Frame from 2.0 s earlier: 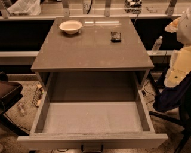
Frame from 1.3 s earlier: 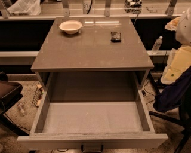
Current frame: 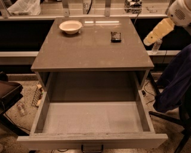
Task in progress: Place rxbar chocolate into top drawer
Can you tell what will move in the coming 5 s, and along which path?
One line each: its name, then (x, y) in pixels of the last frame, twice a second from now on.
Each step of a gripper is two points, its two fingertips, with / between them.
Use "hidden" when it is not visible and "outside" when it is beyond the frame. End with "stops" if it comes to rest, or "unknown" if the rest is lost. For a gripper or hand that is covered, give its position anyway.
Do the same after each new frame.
office chair with navy jacket: (177, 94) (177, 94) (177, 94) (177, 94) (177, 94) (177, 95) (177, 96) (178, 98) (178, 100) (178, 99) (178, 96)
robot gripper: (145, 43)/(173, 18) (141, 39)/(177, 23) (139, 37)/(180, 29) (135, 36)/(176, 29) (121, 32)/(160, 28) (109, 27)/(145, 27) (102, 27)/(136, 27) (101, 32)/(134, 29) (100, 33)/(132, 30) (101, 33)/(132, 32) (102, 35)/(132, 34)

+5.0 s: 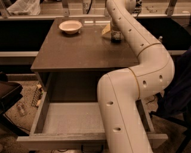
black rxbar chocolate bar: (116, 37) (116, 37) (116, 37) (116, 37) (117, 35) (120, 33) (125, 25) (130, 21) (132, 21) (135, 19) (139, 19)
office chair with navy jacket: (178, 96) (178, 92) (179, 90) (179, 90) (179, 90) (179, 90) (178, 92) (178, 98) stops
robot gripper: (102, 35)/(132, 34) (103, 37)/(132, 38) (105, 38)/(131, 39) (107, 38)/(128, 38) (111, 36)/(126, 36) (114, 34)/(126, 34) (118, 27)/(131, 26) (124, 23)/(137, 22) (125, 22)/(139, 22) (128, 21)/(142, 20) (132, 21)/(146, 20)

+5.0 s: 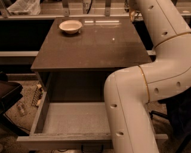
black rxbar chocolate bar: (139, 19) (140, 19) (141, 19) (149, 18) (158, 15) (167, 13) (172, 11) (169, 11) (166, 13) (168, 22) (164, 45)
robot gripper: (132, 21)/(146, 20) (133, 21)/(147, 20) (134, 21)/(149, 20) (140, 19)/(157, 18) (149, 15)/(166, 16) (157, 11)/(175, 14) (162, 7)/(181, 14) (160, 6)/(180, 17) (158, 8)/(177, 20) (160, 16)/(177, 29) (157, 38)/(173, 52)

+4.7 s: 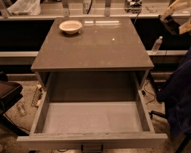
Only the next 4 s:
black rxbar chocolate bar: (170, 25) (161, 55) (151, 78) (142, 92) (135, 97) (120, 100) (115, 101) (114, 104) (109, 112)
robot gripper: (162, 19)/(180, 32) (155, 48)/(170, 62) (145, 71)/(160, 85) (136, 86)/(150, 99) (129, 91)/(142, 103) (115, 95)/(126, 105) (110, 96)/(121, 106) (109, 95)/(121, 107) (105, 90)/(121, 109)

